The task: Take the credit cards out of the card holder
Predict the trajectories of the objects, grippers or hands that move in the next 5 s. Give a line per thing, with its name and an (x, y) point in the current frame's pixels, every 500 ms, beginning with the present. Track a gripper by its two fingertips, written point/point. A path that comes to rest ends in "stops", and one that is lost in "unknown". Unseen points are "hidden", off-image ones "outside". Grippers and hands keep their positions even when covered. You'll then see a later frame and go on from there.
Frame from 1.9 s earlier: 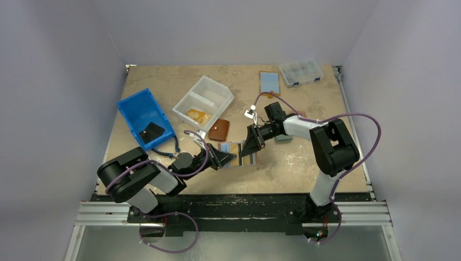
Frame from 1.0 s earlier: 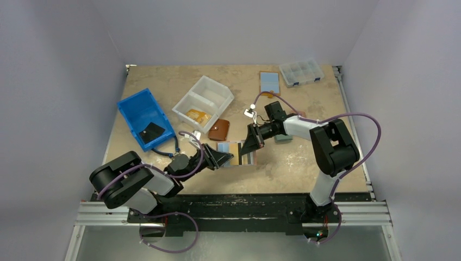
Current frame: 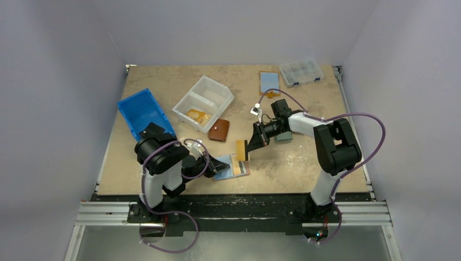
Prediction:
gold credit card with black stripe: (242, 150) (242, 150) (244, 147) (247, 143) (248, 142) (245, 147) (242, 146) (241, 146) (241, 147) (239, 148) (237, 150)
left gripper: (230, 165)/(228, 168) (228, 154)/(220, 162) (224, 150)/(216, 158) (222, 145)/(214, 154) (226, 140)/(218, 151) (238, 133)/(229, 149) (244, 135)/(237, 149) (245, 138)/(241, 146) (242, 143)/(241, 147) (241, 145)/(240, 148) (239, 148)/(238, 150)

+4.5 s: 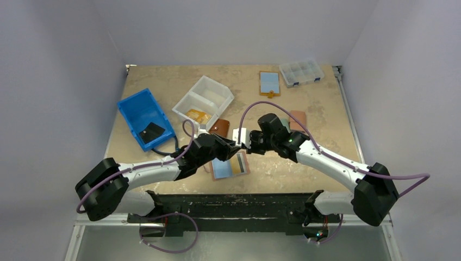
gold credit card with black stripe: (239, 149) (237, 151) (236, 146) (216, 121) (204, 106) (202, 111) (201, 115) stops
left gripper: (241, 146)/(240, 149) (239, 148)/(238, 151) (235, 151)/(233, 153) (214, 124)/(213, 128) (201, 109)/(199, 112) (199, 113)/(196, 114) (198, 112)/(195, 115) (195, 91)/(194, 106) (188, 81)/(195, 104) (186, 114)/(206, 131) (192, 132)/(216, 148)
right gripper: (243, 147)/(246, 151) (243, 146)/(242, 156) (255, 147)/(272, 154) (254, 149)/(272, 155) (254, 149)/(272, 156) (254, 149)/(272, 156) (254, 149)/(272, 156) (254, 150)/(272, 156) (255, 150)/(272, 156) (256, 152)/(274, 156) (256, 158)/(276, 160)

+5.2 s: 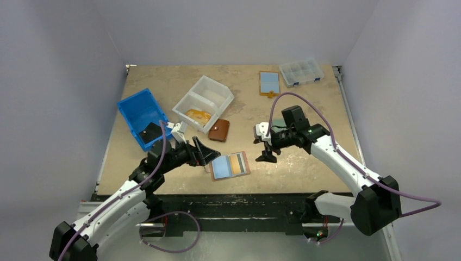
left gripper: (196, 137)/(220, 154) (196, 141)/(221, 157) (197, 145)/(223, 160) (202, 147)/(226, 163) (206, 148)/(229, 165) (208, 149)/(231, 165) (210, 148)/(232, 164) (212, 148)/(233, 164) (214, 148)/(234, 163) stops
right gripper: (256, 160)/(277, 162) (258, 164)/(278, 165) (259, 168)/(279, 168) (255, 166)/(274, 165) (251, 164)/(270, 163) (246, 158)/(255, 158) (243, 156)/(246, 156) stops

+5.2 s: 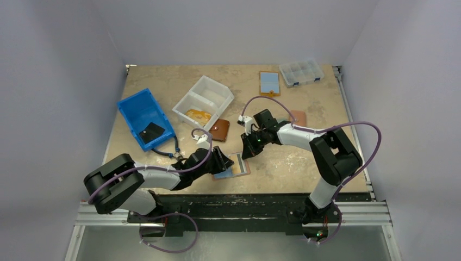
left gripper: (218, 146)/(235, 163) (218, 146)/(235, 163) (218, 146)/(235, 164) (218, 147)/(235, 164) (218, 147)/(236, 164) (218, 147)/(236, 164) (218, 148)/(237, 164) (220, 152)/(236, 166) (225, 160)/(234, 168) (230, 167)/(232, 170) (228, 169)/(229, 172)

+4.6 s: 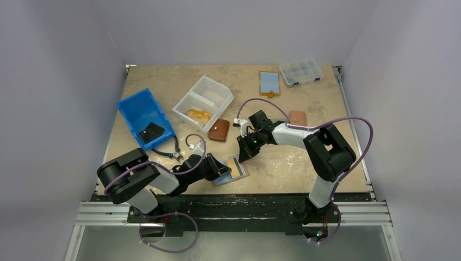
gold credit card with black stripe: (233, 168) (232, 169) (229, 169) (222, 170) (226, 172) (228, 172) (222, 170) (222, 170) (225, 171) stops
left gripper: (230, 168)/(231, 171) (228, 169)/(229, 172) (225, 171)/(225, 174) (218, 171)/(217, 174) (222, 172)/(221, 174) (224, 172)/(223, 174) (218, 169)/(218, 171) (218, 170)/(217, 172) (221, 170)/(220, 172) (224, 169)/(223, 172) (226, 169)/(226, 172)

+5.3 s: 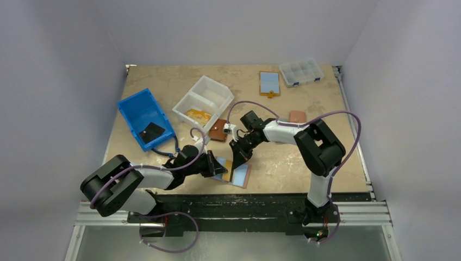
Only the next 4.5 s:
gold credit card with black stripe: (228, 171) (228, 160) (238, 165) (239, 164) (241, 162) (242, 150) (242, 147) (240, 147) (227, 135) (211, 119)
left gripper: (228, 169)/(227, 172) (225, 160)/(225, 162) (235, 166)/(233, 169) (236, 165)/(235, 168) (235, 160)/(224, 172) (234, 149)/(226, 163) (240, 144)/(235, 156) (243, 146)/(241, 150) (230, 135)/(229, 137) (212, 119)/(210, 122)
right gripper: (233, 168)/(236, 167) (239, 158)/(255, 154) (245, 149)/(250, 162) (244, 157)/(249, 165) (246, 159)/(249, 162) (249, 147)/(250, 150) (249, 145)/(250, 148) (250, 146)/(251, 149) (252, 150)/(260, 153) (255, 154)/(272, 157)

